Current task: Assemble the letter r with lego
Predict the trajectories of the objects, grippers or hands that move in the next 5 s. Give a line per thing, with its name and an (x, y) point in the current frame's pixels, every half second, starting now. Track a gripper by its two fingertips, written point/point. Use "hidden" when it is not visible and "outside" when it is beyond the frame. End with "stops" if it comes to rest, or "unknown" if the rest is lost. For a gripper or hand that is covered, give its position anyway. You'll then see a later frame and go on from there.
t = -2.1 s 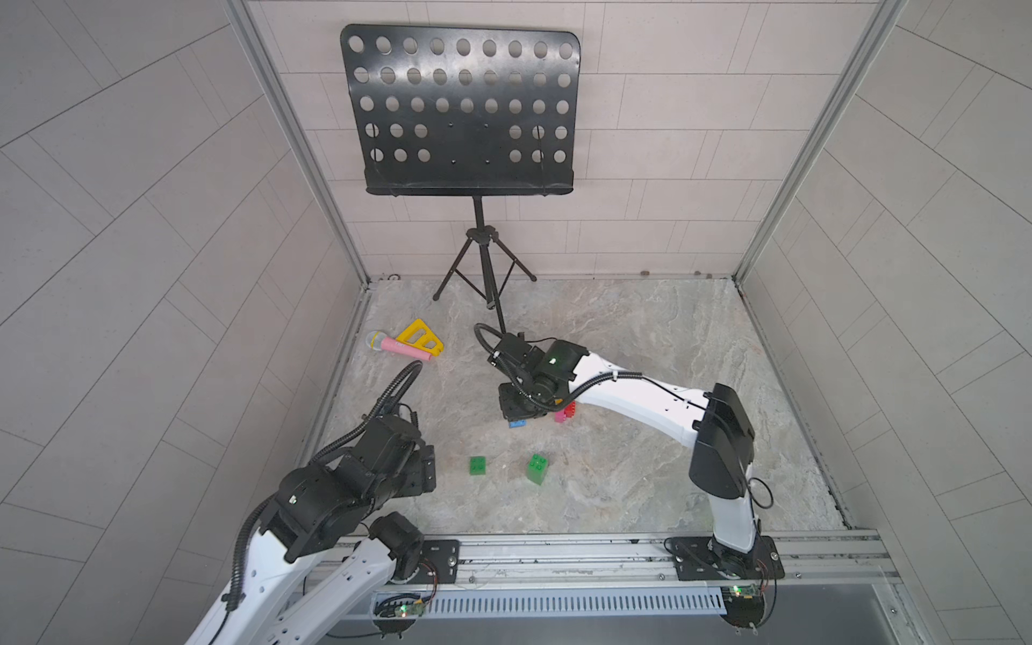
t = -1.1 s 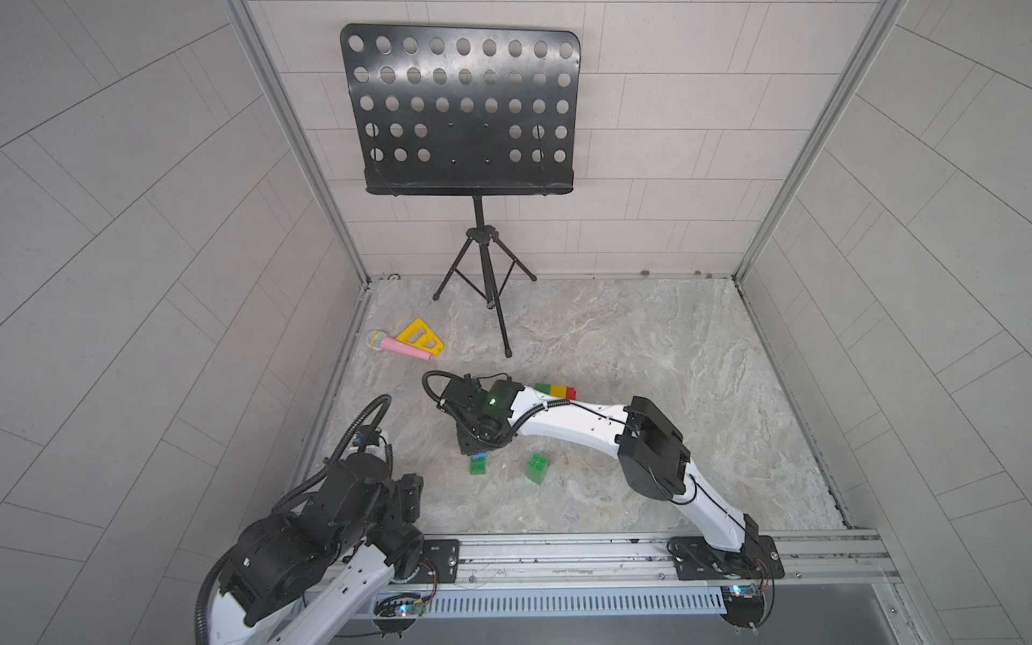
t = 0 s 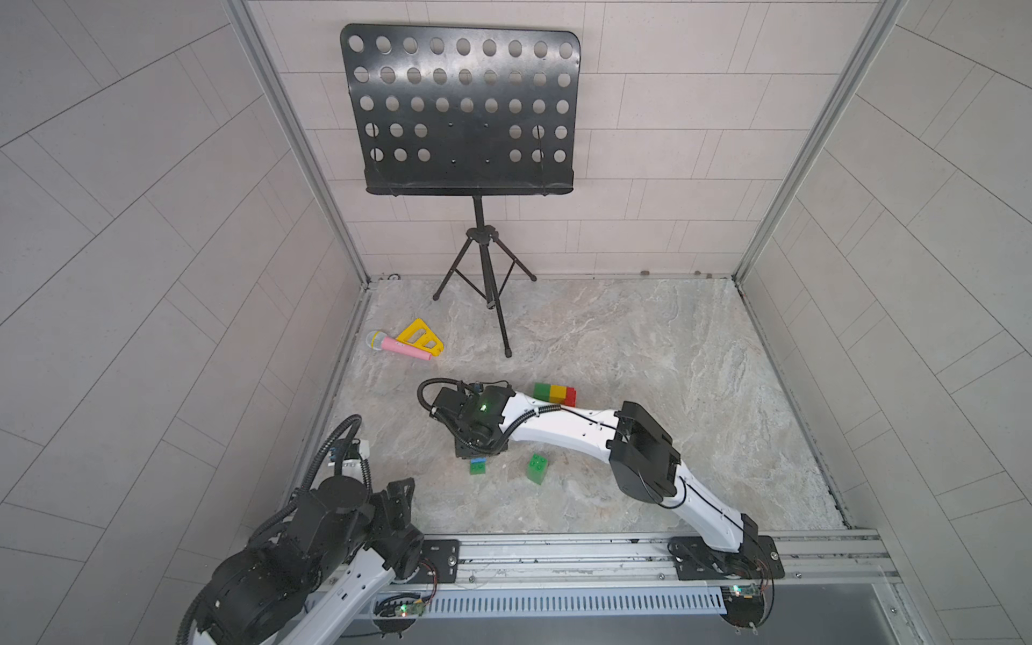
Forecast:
blue lego brick: (477, 450) (477, 450) (476, 450) (497, 442) (501, 441) (500, 443) (500, 443) (499, 449) (498, 450) hidden hidden
small green lego brick: (477, 466) (477, 466) (477, 466) (501, 458) (506, 459) (505, 461) (505, 461) (505, 462) (505, 463) hidden hidden
right gripper: (463, 456)/(489, 453) (463, 456)/(489, 453) (463, 458)/(489, 455) (485, 451)/(510, 445) (490, 451)/(514, 443) (489, 450)/(513, 444) (489, 451)/(513, 445) (487, 457)/(512, 450) stops

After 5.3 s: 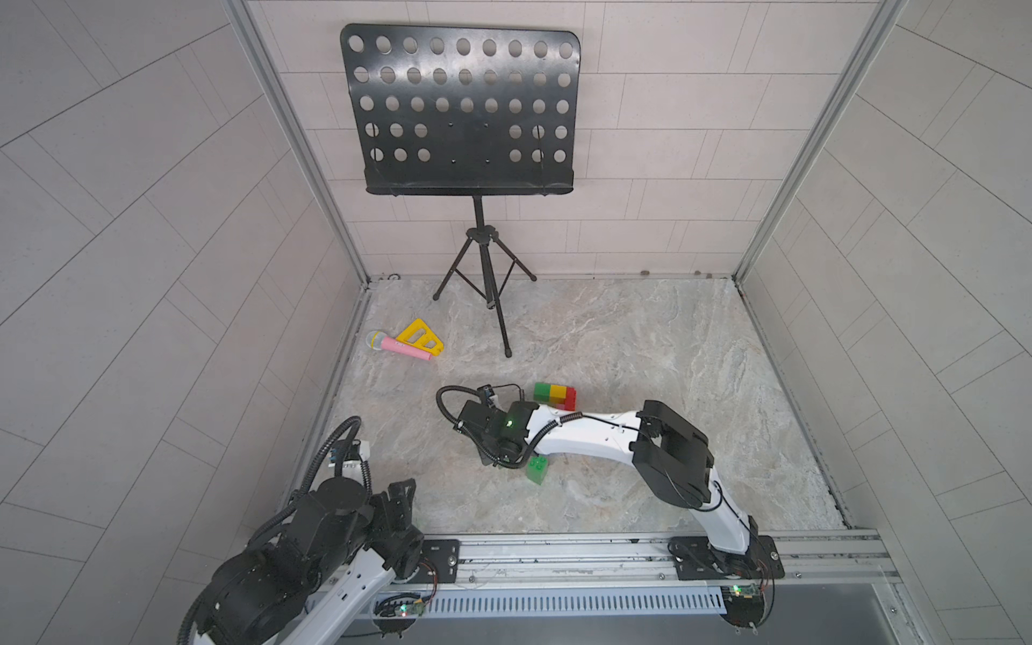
blue lego brick: hidden (513, 435) (574, 410) (595, 451) (588, 446) (585, 443) (585, 443) hidden hidden hidden (585, 443)
small green lego brick: hidden (518, 450) (582, 424) (603, 466) (595, 460) (592, 458) (592, 458) (592, 458) (592, 458) (592, 458) hidden
left gripper: (408, 518)/(411, 492) (410, 518)/(413, 492) (416, 513)/(418, 487) (419, 511)/(419, 485) (420, 511)/(420, 485) (421, 511)/(421, 485) (421, 511)/(421, 485) (425, 508)/(426, 483) (440, 508)/(445, 482) (453, 510)/(460, 487) (461, 508)/(469, 489)
right gripper: (487, 463)/(511, 460) (500, 445)/(524, 437) (564, 421)/(587, 411) (587, 463)/(609, 453) (579, 456)/(601, 446) (576, 453)/(598, 443) (578, 457)/(600, 448) (579, 458)/(601, 448) (580, 460)/(601, 450) stops

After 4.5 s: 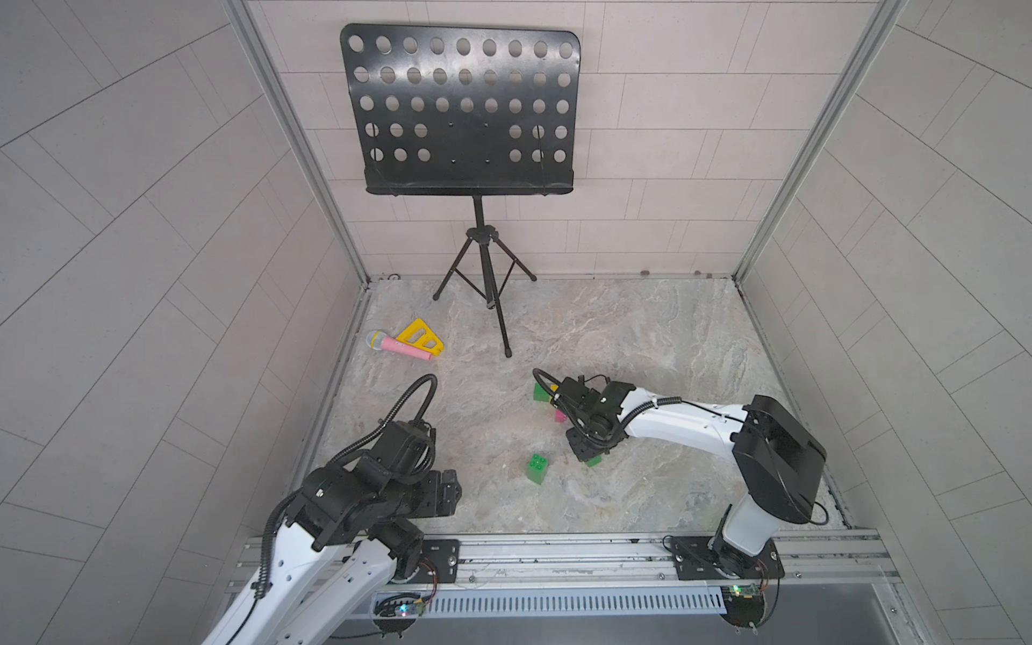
blue lego brick: hidden (585, 443) (598, 446) (584, 440) (572, 447) (557, 461) (546, 466) stops
left gripper: (453, 510)/(460, 487) (461, 508)/(469, 489) (472, 497)/(482, 479) (482, 478)/(491, 462) (497, 455)/(506, 440) (512, 444)/(522, 434) (521, 450)/(529, 442) (523, 456)/(531, 447) (528, 460)/(535, 450) (532, 464)/(539, 453) (539, 468)/(545, 456)
right gripper: (580, 460)/(601, 450) (585, 464)/(605, 455) (600, 468)/(617, 458) (587, 459)/(603, 448) (576, 463)/(592, 451) (560, 477)/(575, 462) (550, 480)/(564, 467) stops

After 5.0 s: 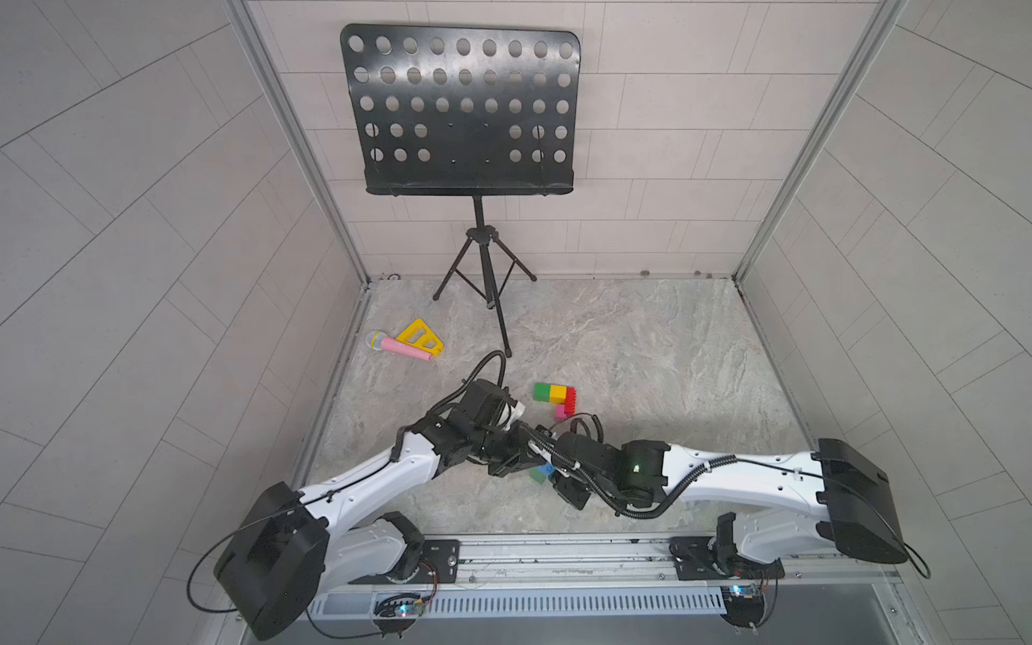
blue lego brick: (550, 468) (555, 469) (555, 468) (549, 466) (550, 464) (557, 461) (561, 460) (569, 471) (584, 490) (597, 502) (600, 505)
tall green lego brick: (540, 469) (547, 468) (547, 468) (544, 469) (547, 469) (553, 468) (556, 466) (560, 469) (566, 474) (575, 483) (577, 484)
left gripper: (539, 468)/(545, 456) (545, 468)/(550, 456) (548, 469)/(552, 456) (535, 466)/(541, 455) (521, 467)/(527, 459) (514, 462)/(520, 453) stops
right gripper: (552, 481)/(566, 468) (558, 482)/(571, 469) (558, 481)/(571, 468) (551, 479)/(565, 466) (552, 477)/(567, 464) (560, 474)/(574, 462) (564, 473)/(580, 462) (565, 476)/(583, 464) (567, 478)/(587, 466) (564, 467)/(586, 459) (578, 489)/(601, 480)

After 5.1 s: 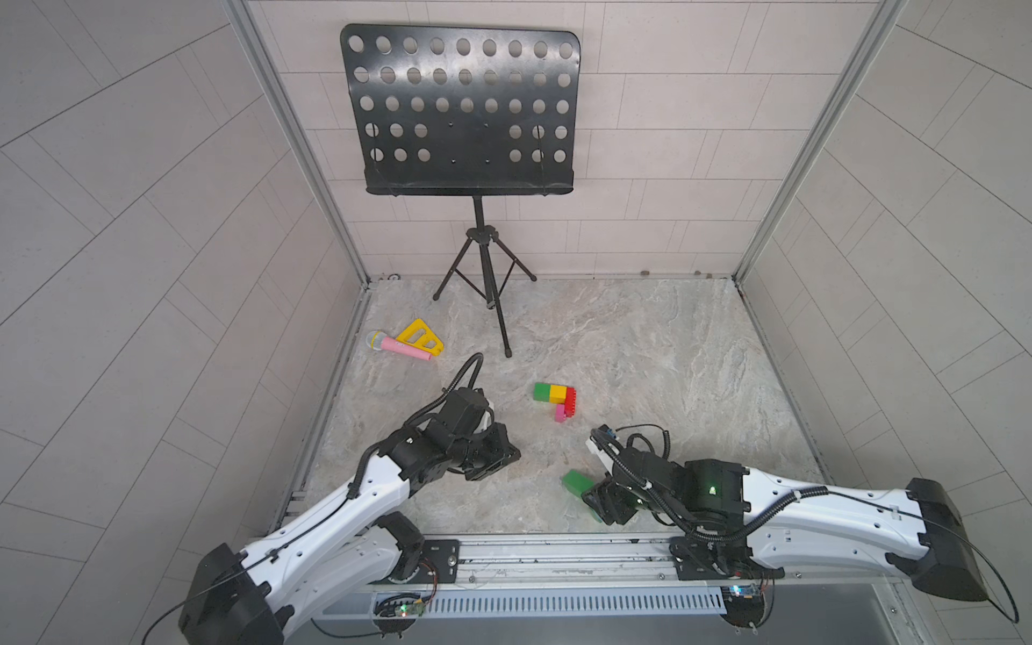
blue lego brick: (600, 505) (600, 505) (600, 505) (598, 503) (592, 498) (582, 488) (571, 479) (550, 469) stops
small green lego brick: hidden hidden hidden hidden hidden hidden (558, 490) (537, 484) stops
tall green lego brick: (577, 484) (577, 484) (577, 482) (577, 482) (573, 479) (562, 470) (550, 461) (526, 456) stops
left gripper: (514, 461)/(521, 453) (514, 464)/(521, 456) (513, 468)/(519, 460) (513, 469)/(519, 461) (512, 469)/(518, 461) (509, 469)/(516, 460) (507, 469)/(513, 460) (497, 471)/(503, 460) (485, 460)/(490, 442) (450, 389)/(464, 384) (395, 390)/(446, 384)
right gripper: (584, 498)/(606, 489) (582, 510)/(605, 497) (582, 497)/(606, 489) (580, 500)/(603, 489) (575, 496)/(597, 483) (566, 481)/(585, 469) (557, 466)/(573, 454) (537, 448)/(556, 437) (561, 426)/(572, 413) (661, 393)/(658, 363) (665, 396)/(667, 371)

